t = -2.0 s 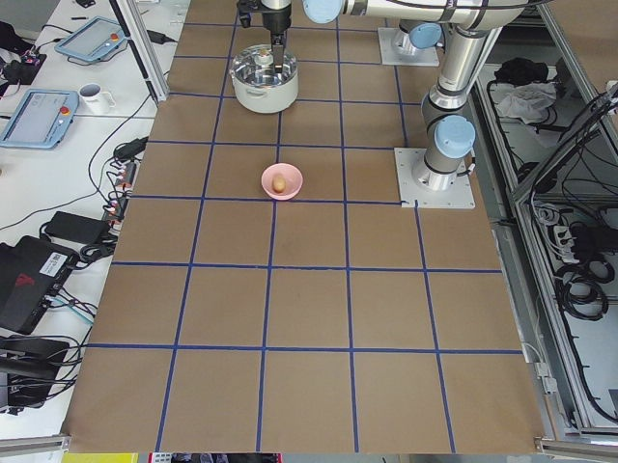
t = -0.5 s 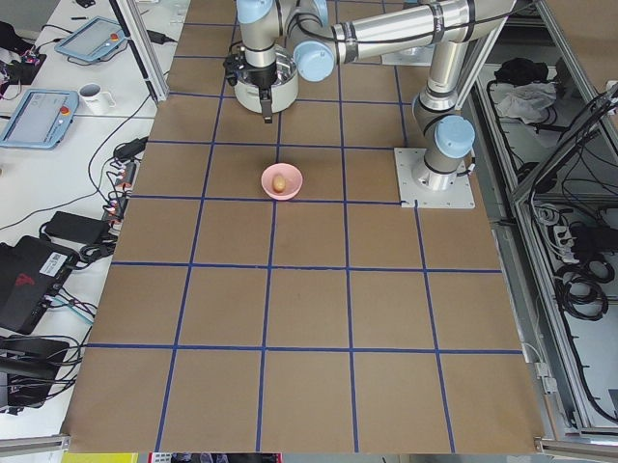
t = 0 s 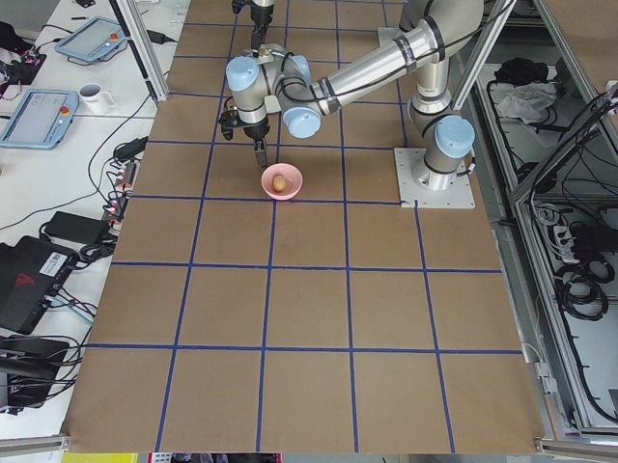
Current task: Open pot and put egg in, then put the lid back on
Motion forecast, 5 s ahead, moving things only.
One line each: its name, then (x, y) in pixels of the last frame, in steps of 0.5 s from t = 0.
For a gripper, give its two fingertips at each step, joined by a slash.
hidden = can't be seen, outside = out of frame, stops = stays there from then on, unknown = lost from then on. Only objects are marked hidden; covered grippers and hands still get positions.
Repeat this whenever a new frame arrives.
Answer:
glass pot lid: (264, 64) (264, 64) (263, 61) (262, 49) (262, 23) (262, 5) hidden hidden hidden hidden hidden
brown egg: (279, 183) (279, 183) (279, 183) (279, 183) (279, 183) (279, 183) (281, 185) (279, 183) (273, 174) (267, 165) (262, 147)
robot's left gripper: (266, 166)/(264, 145) (283, 186)/(281, 164) (290, 189)/(288, 168) (290, 191)/(288, 170) (287, 195)/(285, 174) (286, 195)/(285, 175) (283, 197)/(281, 178) (281, 197)/(280, 180) (281, 194)/(281, 183) (277, 189)/(276, 178) (262, 153)/(262, 142)
robot's right gripper: (257, 58)/(263, 45) (258, 62)/(264, 49) (263, 62)/(266, 55) (259, 50)/(262, 43) (260, 18)/(261, 10) outside outside outside stops

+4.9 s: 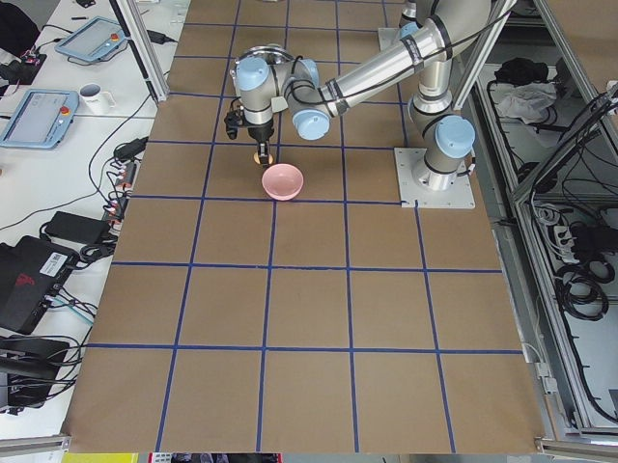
brown egg: (263, 158) (259, 112) (255, 66) (259, 64) (264, 74) hidden hidden hidden (263, 75) hidden hidden
robot's left gripper: (266, 167)/(266, 156) (251, 108)/(253, 98) (252, 70)/(256, 62) (260, 67)/(263, 59) (264, 78)/(268, 70) (266, 83)/(270, 75) (267, 86)/(272, 79) (265, 74)/(273, 60) (279, 52)/(286, 34) (295, 62)/(299, 41) (295, 72)/(299, 53)
robot's right gripper: outside outside outside outside outside outside outside outside outside outside (257, 27)/(260, 20)

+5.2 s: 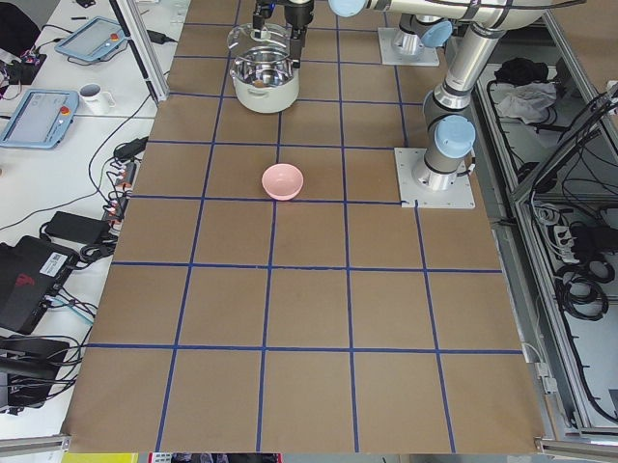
glass pot lid: (260, 42) (261, 49) (262, 56) (263, 59) stops
robot's right gripper: (258, 38)/(261, 32) (259, 47)/(263, 40) (260, 53)/(263, 45) (261, 55)/(264, 48) (261, 57)/(265, 50) (261, 57)/(265, 50) (261, 57)/(265, 50) (261, 58)/(265, 49) (259, 47)/(262, 39) (266, 5)/outside outside

